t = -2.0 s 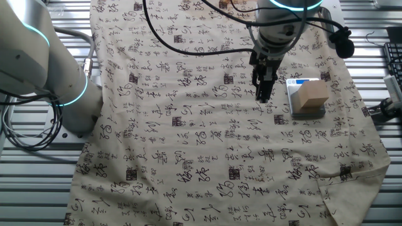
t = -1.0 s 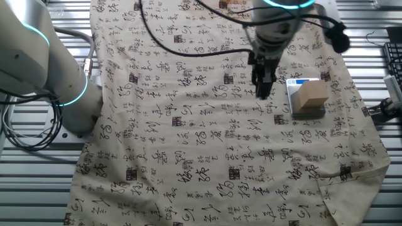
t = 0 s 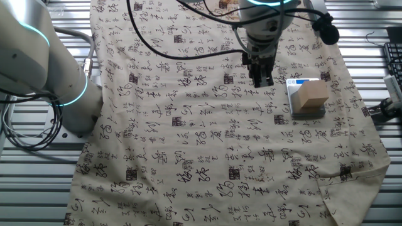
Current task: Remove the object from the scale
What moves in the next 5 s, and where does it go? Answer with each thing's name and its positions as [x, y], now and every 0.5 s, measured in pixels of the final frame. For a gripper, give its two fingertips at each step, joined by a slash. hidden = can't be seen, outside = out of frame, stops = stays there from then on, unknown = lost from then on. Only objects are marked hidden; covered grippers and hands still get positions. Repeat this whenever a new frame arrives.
gripper: [257, 85]/[257, 85] [256, 84]/[256, 84] [256, 84]/[256, 84] [257, 84]/[257, 84] [258, 86]/[258, 86] [274, 93]/[274, 93] [294, 83]/[294, 83] [312, 79]/[312, 79] [316, 85]/[316, 85] [320, 83]/[320, 83] [320, 83]/[320, 83]

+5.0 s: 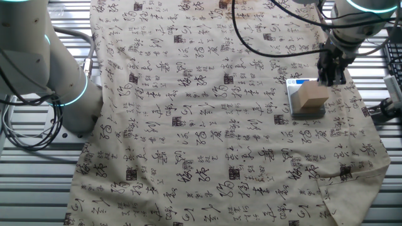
gripper: [320, 83]/[320, 83] [319, 80]/[321, 87] [320, 73]/[325, 92] [319, 70]/[327, 99] [318, 71]/[325, 100] [314, 74]/[320, 101] [312, 78]/[318, 100] [311, 79]/[317, 102] [311, 80]/[317, 103] [312, 80]/[317, 103] [312, 83]/[315, 101]

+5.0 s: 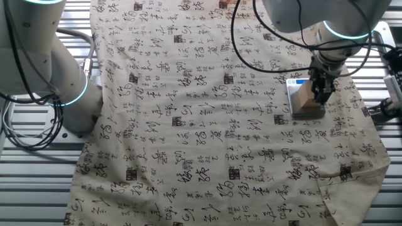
wooden block: [311, 95] [312, 94] [313, 93] [316, 89] [314, 87] [301, 90] [283, 92] [265, 94] [251, 94] stops
gripper: [312, 83]/[315, 101] [312, 84]/[315, 100] [312, 84]/[315, 100] [317, 79]/[320, 96] [318, 77]/[321, 94] [300, 80]/[302, 98] [282, 83]/[284, 101] [264, 84]/[265, 102] [249, 83]/[249, 100] stops

